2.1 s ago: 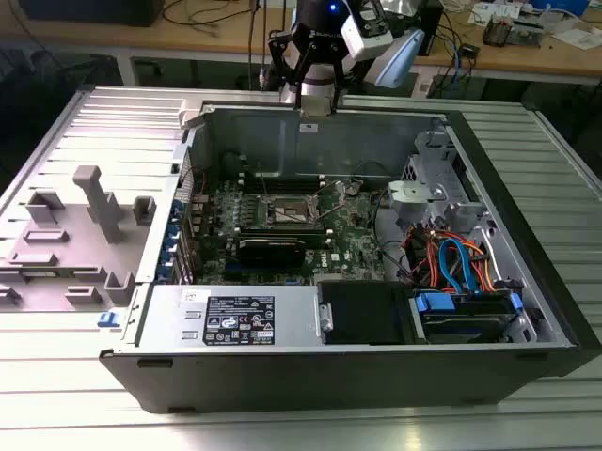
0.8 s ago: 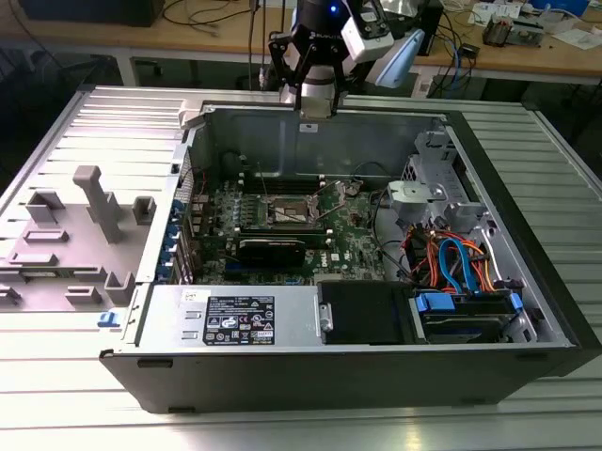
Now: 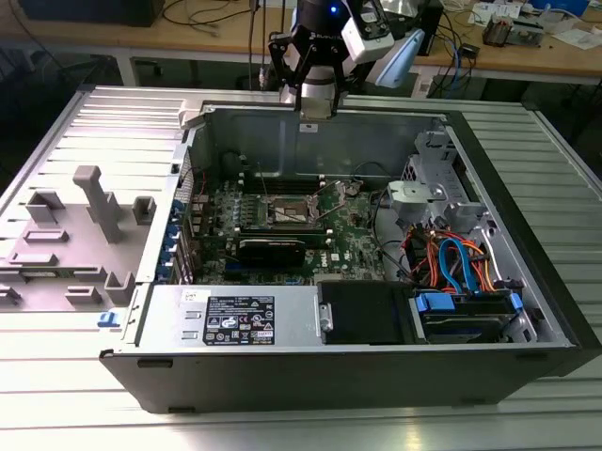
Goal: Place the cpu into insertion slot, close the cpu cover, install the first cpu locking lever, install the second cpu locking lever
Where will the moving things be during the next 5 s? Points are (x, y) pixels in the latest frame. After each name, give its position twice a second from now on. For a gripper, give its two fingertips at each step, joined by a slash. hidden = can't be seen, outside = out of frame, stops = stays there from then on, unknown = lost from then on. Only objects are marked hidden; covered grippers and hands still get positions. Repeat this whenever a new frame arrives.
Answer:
silver CPU chip: (315, 108) (315, 109) (316, 110) (316, 113) (316, 115) (317, 117) stops
gripper: (330, 110)/(300, 108) (330, 110)/(300, 108) (331, 111)/(300, 109) (331, 114)/(300, 112) (331, 117)/(300, 115) (332, 120)/(300, 118) stops

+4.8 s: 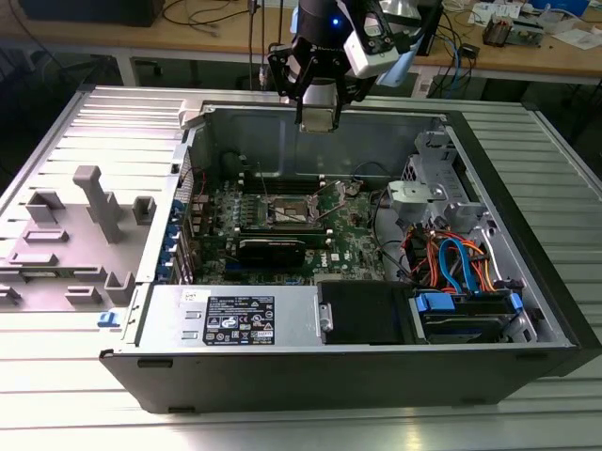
gripper: (332, 122)/(301, 120) (333, 122)/(301, 119) (333, 123)/(302, 119) (334, 124)/(302, 120) (334, 128)/(302, 124) (335, 130)/(303, 125) (336, 131)/(304, 125) stops

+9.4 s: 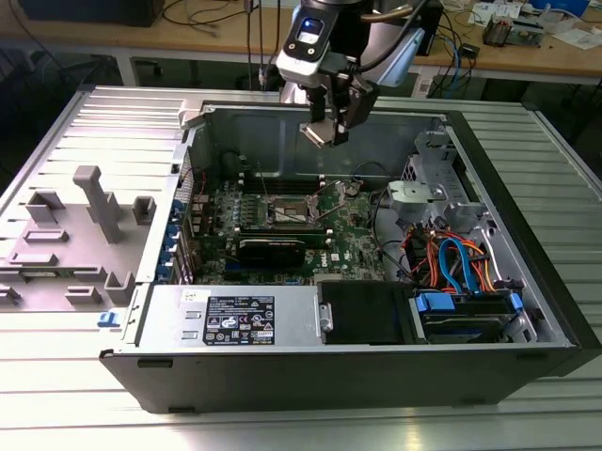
silver CPU chip: (323, 133) (323, 133) (324, 133) (324, 133) (325, 133) (326, 133) (326, 133) (326, 134) (326, 137) (325, 142) (325, 146)
gripper: (337, 141)/(318, 124) (337, 142)/(319, 124) (337, 143)/(321, 124) (336, 143)/(323, 124) (336, 144)/(324, 124) (335, 144)/(325, 125) (334, 145)/(327, 125) (334, 146)/(327, 125) (333, 149)/(327, 129) (332, 154)/(326, 134) (331, 158)/(326, 138)

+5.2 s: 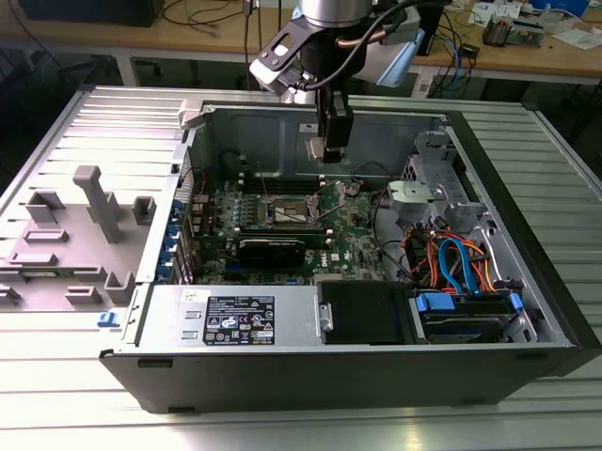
silver CPU chip: (325, 148) (325, 148) (325, 148) (323, 150) (321, 153) (320, 156) (315, 160) (311, 162) (309, 163) stops
gripper: (331, 160)/(326, 139) (330, 160)/(326, 140) (330, 160)/(326, 140) (330, 160)/(326, 140) (326, 162)/(322, 142) (323, 167)/(320, 147) (320, 172)/(318, 152) (313, 175)/(311, 155) stops

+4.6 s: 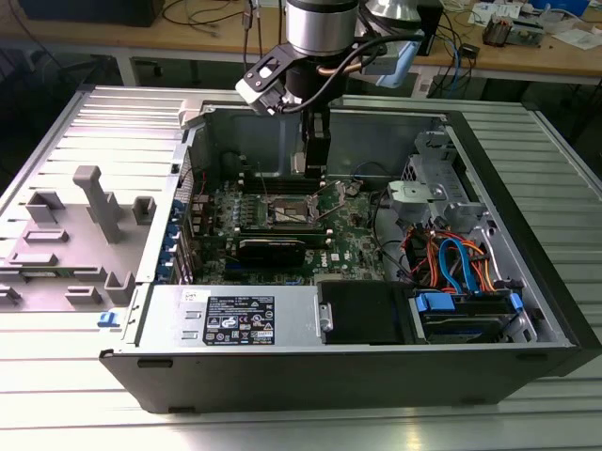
silver CPU chip: (309, 163) (306, 167) (304, 170) (302, 174) (301, 176) (301, 178) (300, 179) (300, 180) (298, 186) (295, 193) (293, 197)
gripper: (312, 175)/(310, 155) (310, 176)/(308, 156) (307, 179)/(305, 159) (306, 185)/(304, 165) (305, 190)/(304, 170) (304, 192)/(303, 172) (304, 192)/(303, 172) (304, 192)/(303, 172) (303, 197)/(301, 177) (298, 205)/(297, 186) (296, 209)/(295, 190)

